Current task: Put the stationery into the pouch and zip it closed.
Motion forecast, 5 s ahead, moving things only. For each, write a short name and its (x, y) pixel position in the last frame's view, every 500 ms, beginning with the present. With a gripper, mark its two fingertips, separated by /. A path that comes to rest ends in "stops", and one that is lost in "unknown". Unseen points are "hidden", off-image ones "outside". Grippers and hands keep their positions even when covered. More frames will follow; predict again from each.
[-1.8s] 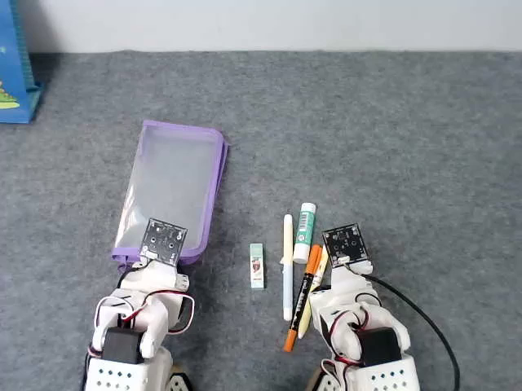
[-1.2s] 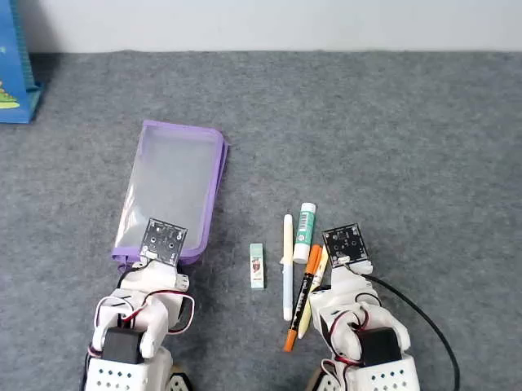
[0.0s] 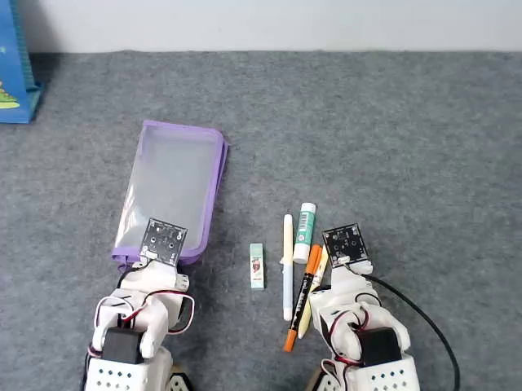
purple-trimmed mesh zipper pouch: (171, 192) (171, 192) (171, 192) (171, 192) (171, 192) (171, 192) (170, 190) (166, 180) (162, 169) stops
left gripper: (157, 275)/(163, 277) (153, 272)/(161, 274) (149, 261)/(159, 270) (137, 229)/(154, 266) (104, 231)/(130, 261) (110, 231)/(145, 255) (114, 229)/(148, 251) (105, 221)/(134, 239) (96, 213)/(121, 228) (90, 203)/(110, 209) (103, 199)/(121, 204)

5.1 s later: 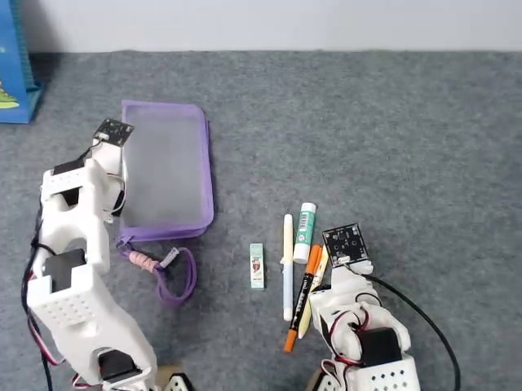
purple-trimmed mesh zipper pouch: (165, 170) (194, 173) (194, 173) (194, 173) (194, 173) (194, 173) (194, 174) (193, 174) (193, 175) (197, 167) (199, 163)
left gripper: (106, 199)/(123, 204) (157, 206)/(173, 215) (135, 217)/(153, 224) (112, 228)/(134, 234) (94, 236)/(118, 241) (92, 237)/(117, 241) (83, 240)/(109, 243) (79, 242)/(106, 244) (76, 244)/(105, 245) (99, 244)/(147, 255) (115, 239)/(162, 252)
right gripper: (325, 286)/(334, 283) (328, 285)/(336, 283) (309, 278)/(318, 274) (291, 270)/(300, 265) (262, 261)/(273, 252) (209, 277)/(227, 254) (196, 281)/(214, 259) (198, 276)/(210, 263) (201, 268)/(207, 261) (210, 248)/(216, 242) (215, 242)/(222, 236)

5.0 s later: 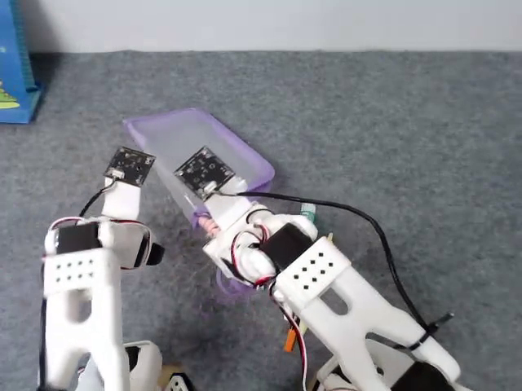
purple-trimmed mesh zipper pouch: (199, 163) (200, 161) (198, 162) (196, 165) (195, 167) (190, 169) (192, 171) (197, 174) (199, 178) (195, 182) (193, 187)
left gripper: (115, 239)/(162, 252) (125, 235)/(175, 241) (135, 230)/(187, 233) (138, 224)/(190, 225) (140, 220)/(185, 219) (147, 216)/(169, 216) (151, 213)/(159, 212) (148, 213)/(156, 212) (144, 214)/(152, 213) (140, 218)/(148, 217) (136, 219)/(145, 219)
right gripper: (215, 242)/(222, 236) (211, 235)/(222, 229) (207, 234)/(220, 227) (205, 240)/(217, 233) (204, 245)/(216, 239) (208, 253)/(220, 247) (235, 238)/(245, 230) (276, 213)/(286, 206) (312, 200)/(325, 193) (310, 211)/(340, 199) (303, 219)/(333, 208)

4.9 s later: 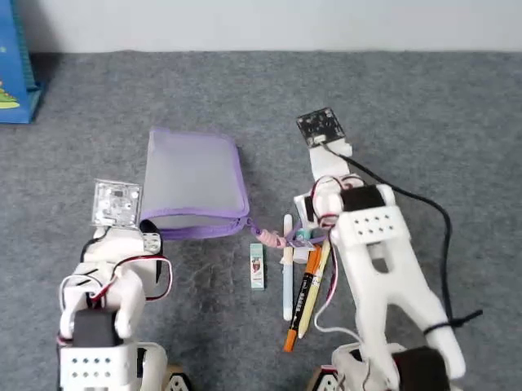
purple-trimmed mesh zipper pouch: (194, 185) (191, 194) (187, 203) (186, 207) (186, 207) (188, 205) (191, 181) (192, 174) stops
green and white glue stick: (304, 233) (304, 233) (304, 233) (306, 234) (309, 237) (323, 238) (332, 219) (257, 180) (212, 146) (202, 143) (191, 163)
left gripper: (137, 221)/(146, 220) (133, 214)/(141, 213) (128, 206)/(136, 206) (126, 204)/(135, 203) (127, 204)/(135, 203) (129, 204)/(137, 203) (128, 176)/(136, 175) (129, 169)/(137, 167) stops
right gripper: (303, 218)/(334, 208) (300, 220)/(329, 211) (296, 222)/(324, 215) (298, 222)/(321, 218) (303, 222)/(320, 221) (314, 219)/(332, 217) (321, 192)/(346, 187) (245, 154)/(273, 144) (203, 125)/(230, 113) (195, 127)/(221, 116) (206, 142)/(235, 130)

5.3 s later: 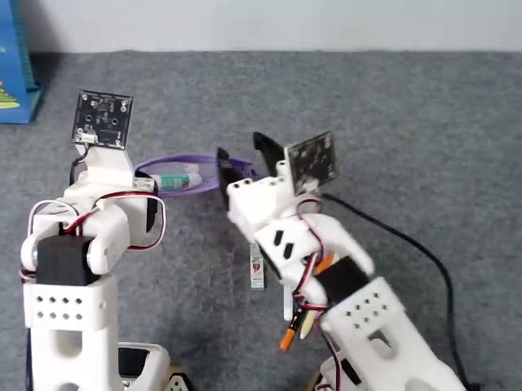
orange and black marker: (307, 300) (307, 300) (307, 300) (308, 297) (310, 294) (310, 268) (305, 228) (285, 196) (245, 161) (223, 140) (206, 180)
pale yellow pen: (323, 288) (323, 288) (323, 288) (324, 287) (325, 286) (326, 271) (322, 250) (298, 247) (298, 247) (298, 247) hidden
right gripper: (220, 149)/(255, 134) (311, 209)/(345, 204) (318, 252)/(347, 257) (321, 254)/(344, 259) (324, 251)/(340, 254) (319, 220)/(333, 221) (311, 175)/(324, 173) (298, 146)/(314, 143) (264, 122)/(282, 115) (231, 100)/(247, 92) (230, 130)/(260, 113)

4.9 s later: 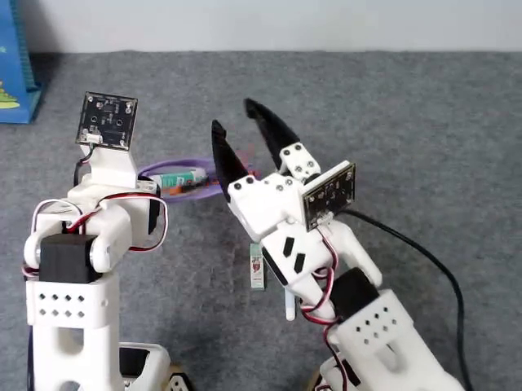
orange and black marker: (208, 179) (198, 181) stops
pale yellow pen: hidden (298, 247) (298, 247) (305, 244) (305, 237) (279, 217) (253, 196) (232, 180) (230, 177) (228, 174) (206, 179)
cream and light blue pen: (289, 267) (289, 267) (289, 267) (285, 261) (282, 256) (283, 260) (284, 264) stops
left gripper: (133, 177)/(141, 175) (134, 178)/(142, 177) (135, 179)/(143, 178) (136, 181)/(144, 179) (137, 183)/(145, 181) (137, 183)/(146, 181) (138, 184)/(146, 182) (138, 185)/(146, 183) (140, 188)/(148, 187) (141, 191)/(149, 190) (138, 187)/(147, 186)
right gripper: (215, 121)/(247, 100) (286, 165)/(309, 163) (290, 212)/(317, 206) (295, 215)/(315, 211) (293, 214)/(308, 209) (266, 191)/(285, 186) (239, 168)/(261, 162) (217, 150)/(241, 142) (216, 149)/(236, 140) (214, 149)/(231, 138) (225, 167)/(250, 146)

